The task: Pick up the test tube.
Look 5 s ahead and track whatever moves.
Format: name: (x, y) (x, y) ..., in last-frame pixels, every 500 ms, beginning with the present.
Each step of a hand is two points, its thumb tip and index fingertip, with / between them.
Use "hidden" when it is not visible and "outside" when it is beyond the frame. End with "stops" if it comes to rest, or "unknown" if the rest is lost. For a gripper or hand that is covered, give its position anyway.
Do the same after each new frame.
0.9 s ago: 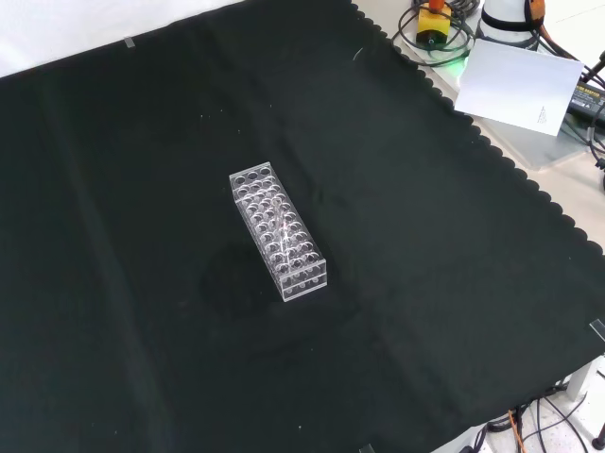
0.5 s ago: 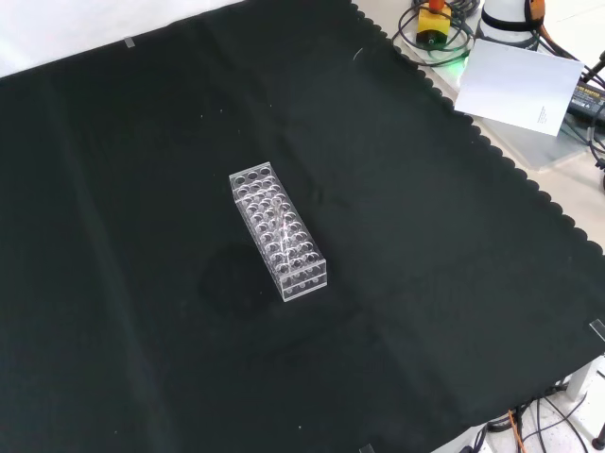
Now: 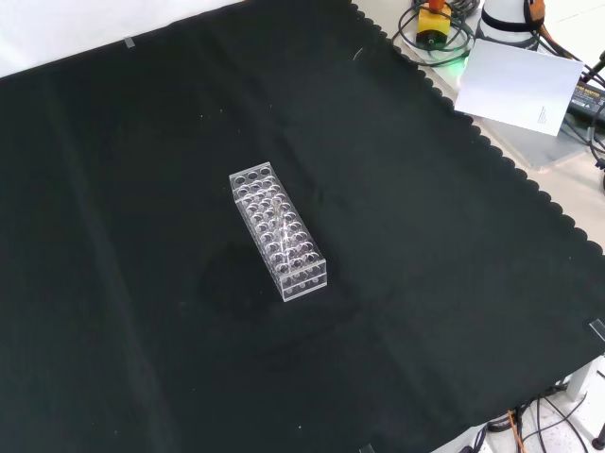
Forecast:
white robot hand: outside outside (300, 18)/(225, 13) (291, 44)/(221, 47) (285, 81)/(222, 93) (281, 119)/(223, 140) (290, 150)/(238, 176) (298, 171)/(250, 201) (300, 185)/(256, 216) (300, 192)/(259, 222) (298, 196)/(260, 225)

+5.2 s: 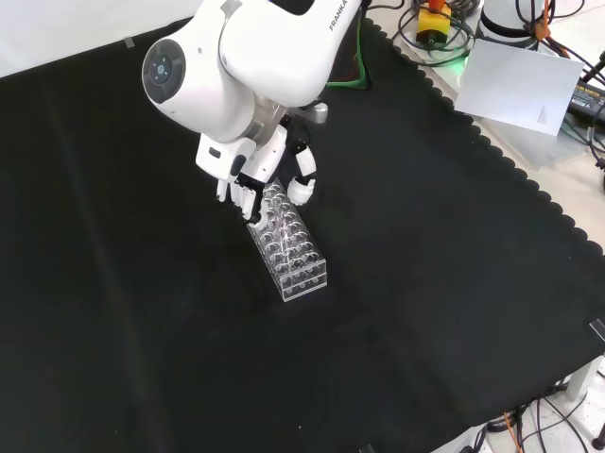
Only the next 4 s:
clear test tube: (283, 232) (283, 232) (283, 232) (283, 232) (283, 232) (277, 233) (278, 228) (278, 213) (273, 201)
white robot hand: (297, 198)/(260, 226) (295, 198)/(263, 221) (296, 203)/(264, 222) (294, 205)/(268, 218) (287, 205)/(270, 215) (280, 203)/(262, 213) (282, 197)/(264, 206) (284, 182)/(267, 189) (283, 170)/(265, 176)

